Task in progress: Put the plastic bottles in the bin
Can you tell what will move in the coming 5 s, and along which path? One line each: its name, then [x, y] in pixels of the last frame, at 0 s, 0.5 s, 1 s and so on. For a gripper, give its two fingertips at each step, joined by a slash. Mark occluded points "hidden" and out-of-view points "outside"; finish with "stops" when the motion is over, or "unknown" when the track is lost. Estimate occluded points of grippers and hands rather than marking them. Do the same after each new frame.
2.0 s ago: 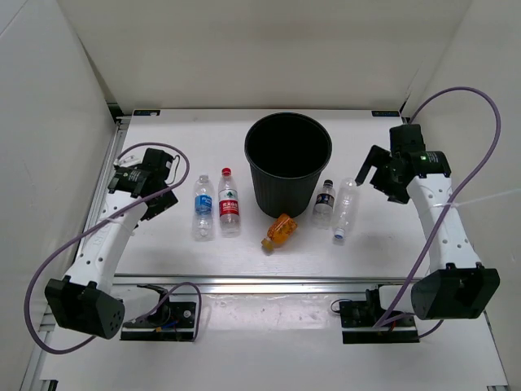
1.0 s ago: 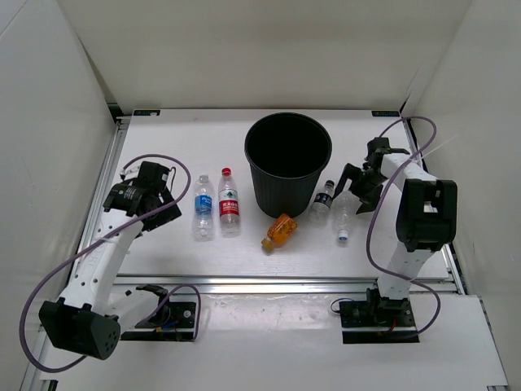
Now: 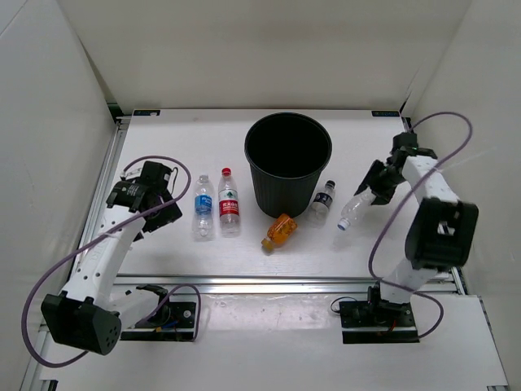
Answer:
clear unlabelled bottle: [358, 204] [338, 126] [283, 157] stops
blue-label bottle: [204, 209] [204, 209] [203, 209] [201, 209] [214, 107] [294, 132] [296, 157] stops
small black-label bottle: [322, 203] [322, 203] [322, 203] [322, 203] [322, 203] [322, 203] [322, 203] [325, 202] [346, 192] [298, 146] [273, 172]
robot's left gripper: [143, 235]/[171, 220] [167, 215]/[192, 202] [181, 209]/[205, 197] [195, 214]/[209, 209] [200, 120]/[215, 109] [272, 122]/[300, 117] [174, 112]/[205, 98] [168, 187]/[196, 175] [186, 198]/[209, 186] [201, 200]/[224, 189] [212, 206]/[234, 196]
robot's right gripper: [356, 195]/[368, 203] [340, 88]/[355, 95] [289, 124]/[319, 128] [307, 127]/[338, 131] [313, 131]/[343, 137] [336, 121]/[364, 133] [338, 173]/[358, 194] [318, 197]/[332, 211] [346, 179]/[359, 193] [298, 105]/[321, 118] [328, 126]/[354, 139]

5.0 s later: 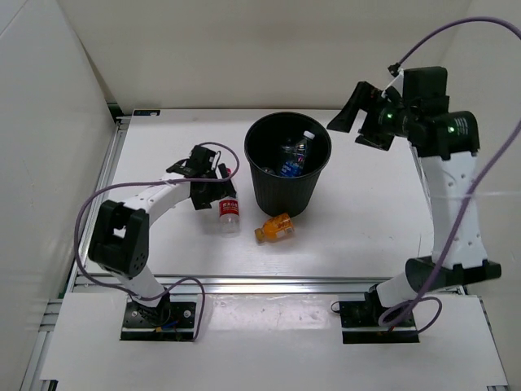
red-label bottle: [229, 204] [224, 206] [211, 71] [287, 143] [293, 163] [293, 165] [293, 165] [293, 165] stops
orange bottle: [275, 228] [275, 227] [275, 227] [274, 227] [274, 226] [274, 226] hidden [274, 227] [275, 231] [275, 241] [243, 190]
robot's left gripper: [212, 206]/[234, 196] [219, 210]/[231, 204] [212, 82]/[226, 74] [275, 135]/[302, 133] [152, 130]/[184, 117] [142, 201]/[168, 185] [145, 217]/[170, 200] [151, 240]/[175, 224] [150, 241]/[175, 225] [149, 243]/[174, 226] [145, 243]/[167, 223]
robot's right gripper: [328, 126]/[354, 139] [326, 134]/[352, 145] [323, 146]/[347, 158] [327, 146]/[352, 158] [327, 165]/[350, 176] [277, 229]/[295, 203] [253, 250]/[259, 221] [255, 231]/[264, 205] [267, 238]/[276, 213] [267, 250]/[276, 233] [230, 174]/[246, 157]

